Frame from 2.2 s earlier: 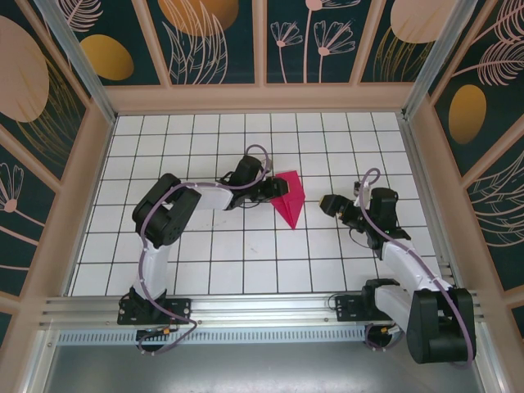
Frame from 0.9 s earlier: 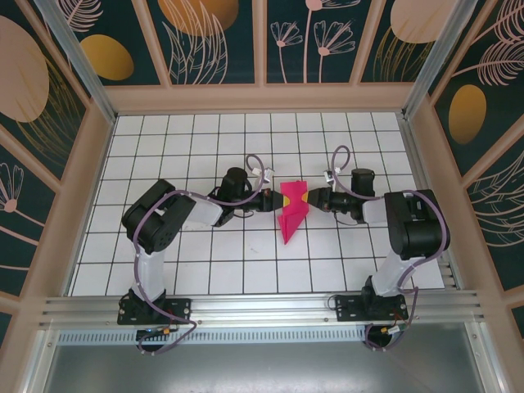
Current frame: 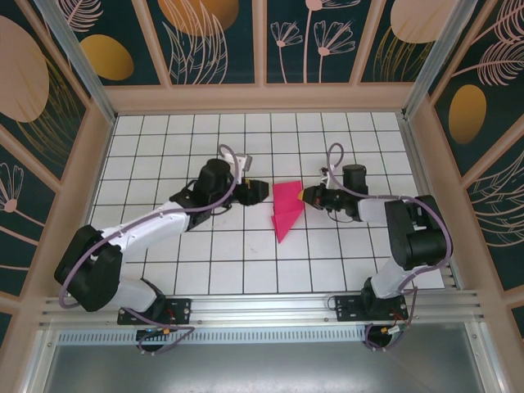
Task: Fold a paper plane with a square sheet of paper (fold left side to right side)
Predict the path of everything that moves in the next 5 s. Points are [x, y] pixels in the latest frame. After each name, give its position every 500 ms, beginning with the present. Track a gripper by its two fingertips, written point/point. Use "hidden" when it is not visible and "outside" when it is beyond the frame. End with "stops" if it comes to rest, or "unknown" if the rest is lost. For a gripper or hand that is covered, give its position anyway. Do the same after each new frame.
robot's left gripper: [255, 180]/[270, 183] [266, 212]/[280, 216] [282, 212]/[299, 218] [277, 215]/[295, 222] [275, 218]/[291, 224] [277, 218]/[290, 223] [281, 220]/[288, 223] [281, 223]/[284, 224] [285, 221]/[285, 221] [285, 223]/[286, 223] [289, 219]/[289, 218]
robot's right gripper: [298, 197]/[299, 197] [294, 196]/[294, 196] [294, 199]/[294, 199] [292, 197]/[293, 197] [290, 198]/[291, 199] [290, 200]/[292, 201] [292, 193]/[298, 196] [305, 203]/[314, 207] [293, 206]/[301, 208] [289, 207]/[296, 210] [288, 204]/[295, 207]

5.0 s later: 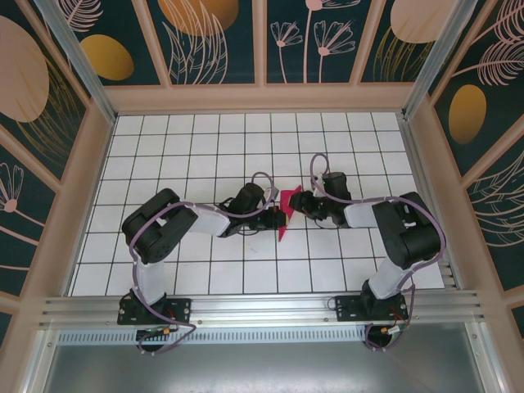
robot's left gripper: [289, 219]/[289, 219] [289, 220]/[290, 220] [288, 219]/[291, 218] [277, 208]/[283, 206] [279, 206]/[283, 204] [283, 205]/[287, 203] [285, 206]/[288, 204] [284, 206]/[285, 205] stops

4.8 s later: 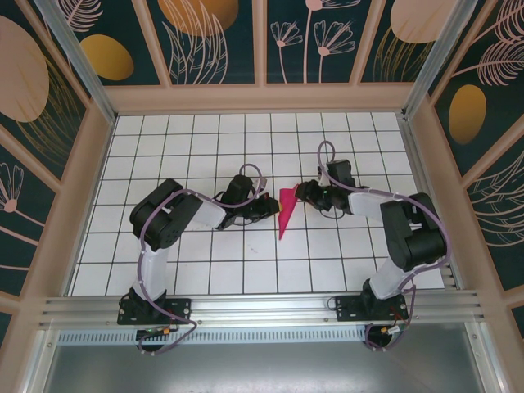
robot's left gripper: [282, 206]/[282, 206] [281, 206]/[282, 206] [281, 206]/[282, 206] [281, 206]/[282, 206] [271, 206]/[275, 205] [292, 214]/[296, 213] [288, 217]/[293, 216] [286, 223]/[291, 222] [287, 226]/[291, 224] stops
robot's right gripper: [295, 195]/[303, 198] [285, 194]/[289, 196] [284, 196]/[288, 198] [284, 198]/[288, 200] [283, 199]/[288, 200] [283, 199]/[288, 200] [283, 199]/[288, 200] [284, 199]/[288, 200] [285, 199]/[288, 200] [293, 200]/[293, 200] [284, 212]/[284, 212]

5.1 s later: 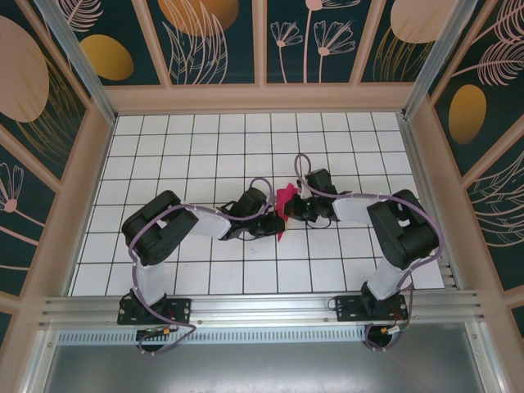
robot's right gripper: [283, 213]/[284, 213] [284, 210]/[284, 210] [289, 197]/[290, 197] [297, 180]/[298, 181] [301, 173]/[302, 173] [286, 197]/[287, 197] stops

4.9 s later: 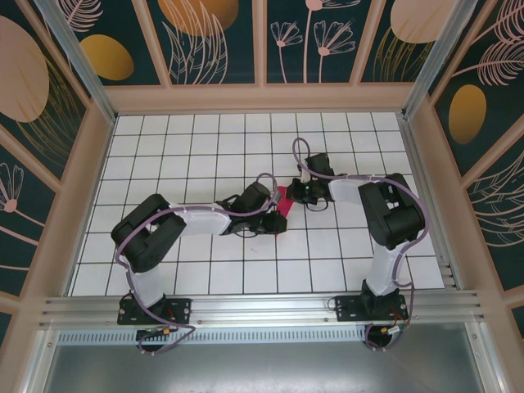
robot's left gripper: [286, 226]/[289, 226] [286, 226]/[289, 226] [280, 227]/[283, 227] [283, 222]/[288, 222] [282, 219]/[287, 220] [278, 220]/[283, 220] [286, 215]/[288, 216] [283, 220]/[285, 220] [280, 224]/[282, 224] [276, 237]/[277, 237] [267, 211]/[273, 212]
robot's right gripper: [287, 196]/[287, 197] [287, 196]/[287, 197] [287, 196]/[287, 196] [287, 196]/[287, 196] [287, 196]/[287, 196] [287, 196]/[287, 196] [287, 196]/[287, 196] [287, 196]/[287, 196] [287, 196]/[287, 196] [287, 196]/[287, 196] [292, 187]/[298, 188]

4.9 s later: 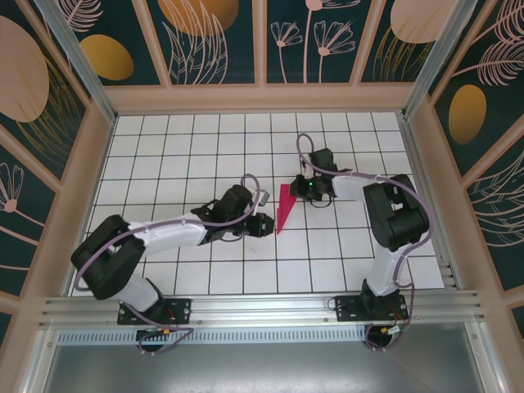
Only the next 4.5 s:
pink folded paper: [286, 204] [287, 206] [290, 208] [294, 210] [296, 212] [297, 213] [295, 182] [293, 162] stops
robot's left gripper: [273, 223]/[276, 224] [247, 191]/[259, 191] [242, 187]/[255, 186] [235, 181]/[250, 180] [227, 181]/[250, 179] [225, 182]/[250, 179] [222, 180]/[249, 177] [222, 181]/[250, 179] [220, 181]/[248, 179] [167, 170]/[196, 159]
robot's right gripper: [290, 192]/[293, 193] [284, 191]/[300, 192] [293, 206]/[294, 206] [298, 211]/[298, 211] [301, 205]/[313, 205] [290, 222]/[300, 221] [293, 188]/[293, 188] [292, 172]/[293, 172] [289, 169]/[299, 168] [324, 168]/[350, 169]

